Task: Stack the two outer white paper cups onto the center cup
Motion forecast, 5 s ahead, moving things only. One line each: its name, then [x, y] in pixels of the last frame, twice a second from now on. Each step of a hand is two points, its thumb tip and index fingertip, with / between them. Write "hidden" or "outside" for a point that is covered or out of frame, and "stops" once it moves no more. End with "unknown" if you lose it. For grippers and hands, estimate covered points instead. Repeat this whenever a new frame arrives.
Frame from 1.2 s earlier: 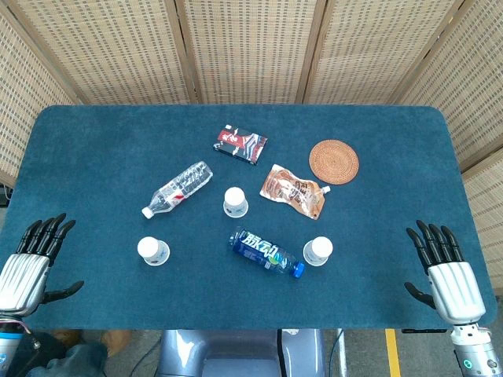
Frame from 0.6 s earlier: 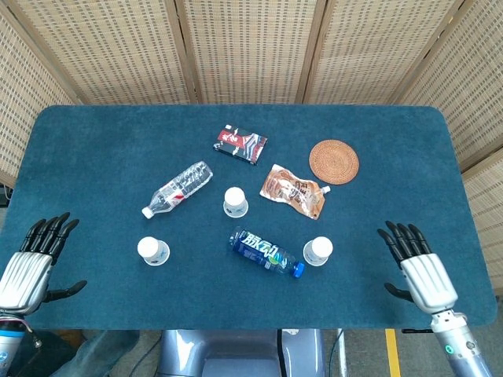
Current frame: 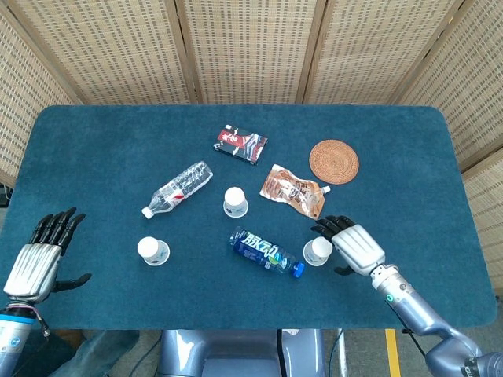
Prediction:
white paper cup: [317, 251] [317, 252] [316, 247] [292, 211] [252, 194] [233, 193] [234, 197] stops
left robot hand: [91, 275]/[85, 214] [89, 275]/[81, 214] [88, 274]/[80, 213] [87, 271]/[78, 210] [83, 265]/[71, 204] [79, 263]/[66, 202] [78, 262]/[65, 202] [83, 263]/[73, 204] [103, 268]/[103, 210] [128, 265]/[138, 216] [147, 265]/[160, 230]
right robot hand: [335, 269]/[311, 229] [324, 266]/[306, 234] [321, 258]/[311, 237] [297, 223]/[288, 200] [254, 205]/[245, 182] [234, 203]/[224, 180] [236, 204]/[221, 172] [256, 205]/[231, 155] [324, 206]/[300, 158] [388, 245]/[379, 194] [398, 262]/[395, 208]

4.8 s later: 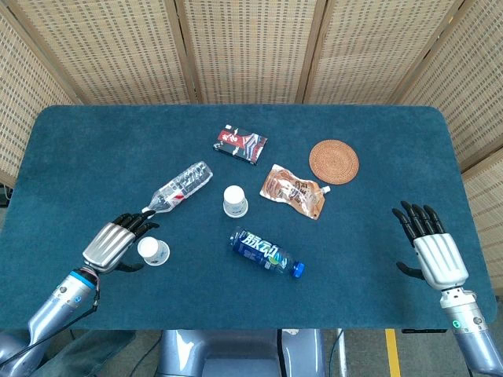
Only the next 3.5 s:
white paper cup: [153, 251] [154, 251] [149, 245] [169, 213] [213, 188] [232, 189] [235, 194] [235, 198]
left robot hand: [144, 265]/[159, 225] [152, 265]/[163, 236] [147, 257]/[153, 235] [167, 225]/[173, 202] [211, 199]/[219, 177] [231, 199]/[239, 178] [231, 199]/[244, 165] [226, 196]/[247, 143]
right robot hand: [397, 263]/[393, 210] [401, 262]/[399, 207] [402, 261]/[402, 206] [402, 261]/[403, 205] [411, 258]/[416, 203] stops

